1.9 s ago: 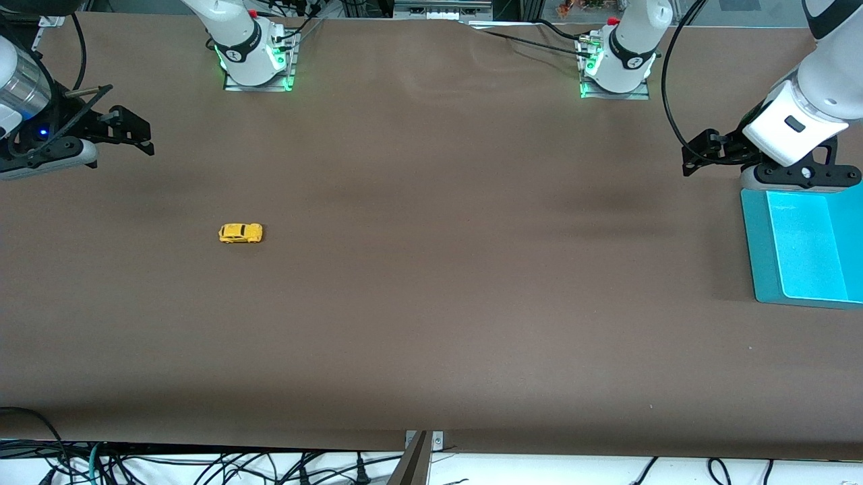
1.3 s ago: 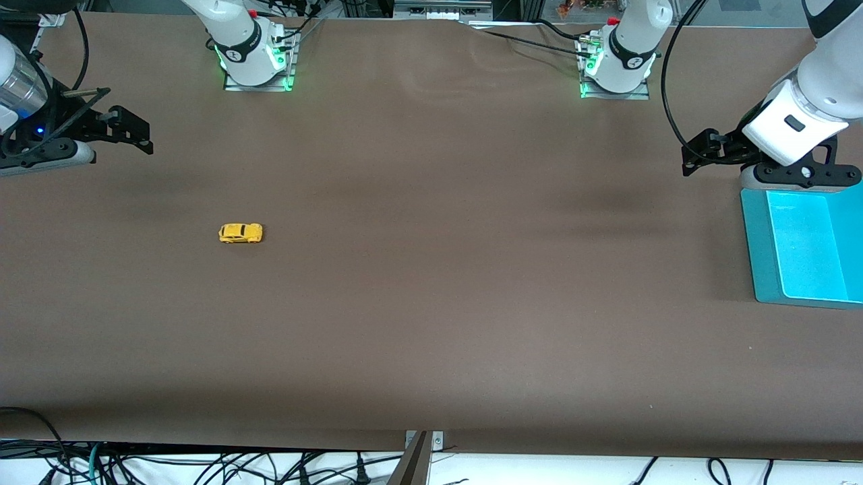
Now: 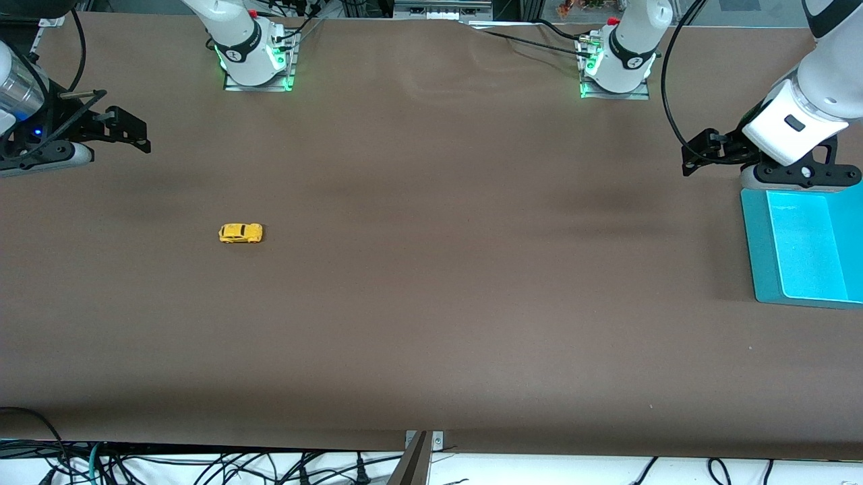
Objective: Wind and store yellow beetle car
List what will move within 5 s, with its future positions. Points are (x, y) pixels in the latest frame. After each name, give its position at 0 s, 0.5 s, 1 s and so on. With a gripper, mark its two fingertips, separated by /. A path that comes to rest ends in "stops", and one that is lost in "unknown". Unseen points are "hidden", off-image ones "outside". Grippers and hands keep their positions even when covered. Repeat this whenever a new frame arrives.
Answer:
robot's right gripper: (95, 156)/(146, 148) (97, 153)/(147, 145) (96, 152)/(147, 145) (101, 157)/(151, 149) (145, 203)/(188, 189) (207, 216)/(236, 191) (228, 235)/(243, 203) (228, 241)/(238, 210) (232, 239)/(238, 220) (242, 241)/(245, 227) (252, 242)/(254, 228)

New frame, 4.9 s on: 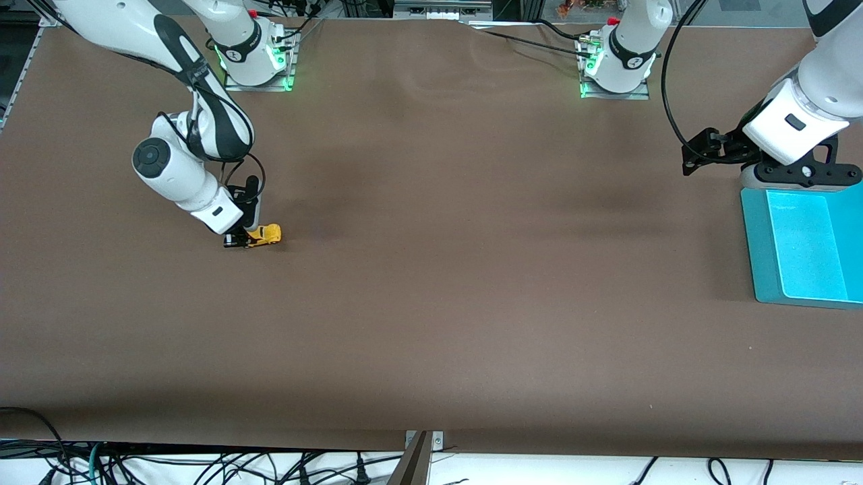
yellow beetle toy car: (260, 236) (248, 238) (201, 241) (221, 237) (245, 233) (269, 229) (458, 218) (630, 204) (704, 195) (719, 193) (719, 193)
robot's left gripper: (687, 170)/(741, 172) (687, 170)/(741, 172) (687, 170)/(741, 172) (687, 170)/(741, 172) (687, 170)/(741, 172) (687, 170)/(741, 172) (687, 170)/(741, 172) (686, 169)/(739, 172) (686, 169)/(739, 172) (687, 170)/(740, 176) (726, 174)/(772, 192)
robot's right gripper: (252, 242)/(254, 228) (241, 244)/(243, 230) (190, 247)/(193, 233) (154, 244)/(158, 230) (162, 247)/(167, 225) (158, 263)/(167, 228) (132, 246)/(154, 209) (100, 220)/(139, 189) (69, 188)/(119, 170) (71, 181)/(122, 167) (87, 175)/(137, 163)

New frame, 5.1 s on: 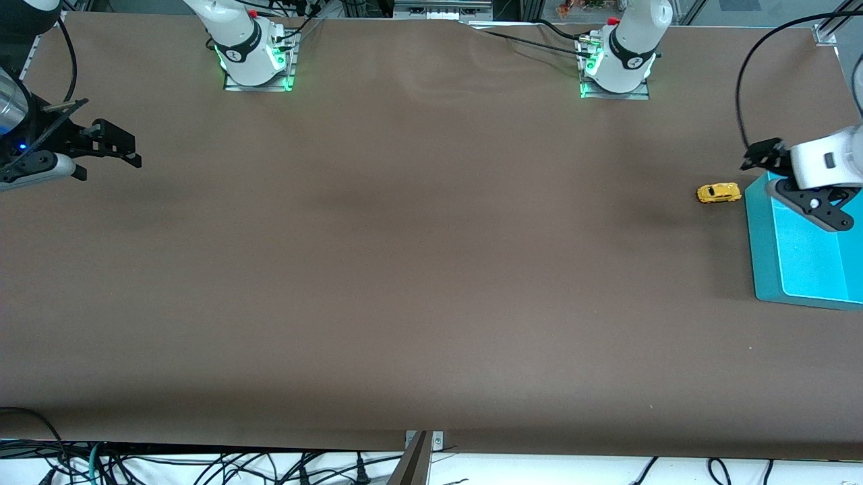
yellow beetle toy car: (719, 193) (719, 193) (719, 193) (719, 193) (719, 193) (720, 194) (733, 194) (750, 195) (797, 200) (818, 227) (798, 244)
robot's left gripper: (745, 166)/(786, 191) (742, 155)/(763, 190) (734, 168)/(747, 202) (720, 166)/(731, 197) (717, 174)/(728, 203) (720, 186)/(725, 200) (724, 181)/(729, 196) (746, 183)/(751, 201) (806, 189)/(810, 208) (829, 221)/(830, 239) (808, 232)/(808, 253)
robot's right gripper: (88, 175)/(137, 163) (88, 175)/(138, 164) (80, 176)/(131, 165) (66, 176)/(120, 165) stops

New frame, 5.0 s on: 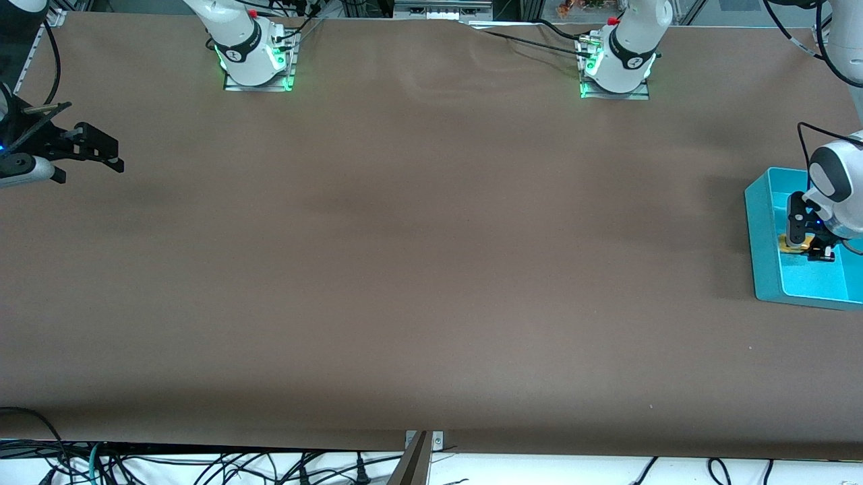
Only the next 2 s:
robot's left gripper: (808, 232)/(808, 253) (833, 222)/(839, 257) (846, 189)/outside (786, 181)/(831, 208) (705, 194)/(756, 208)

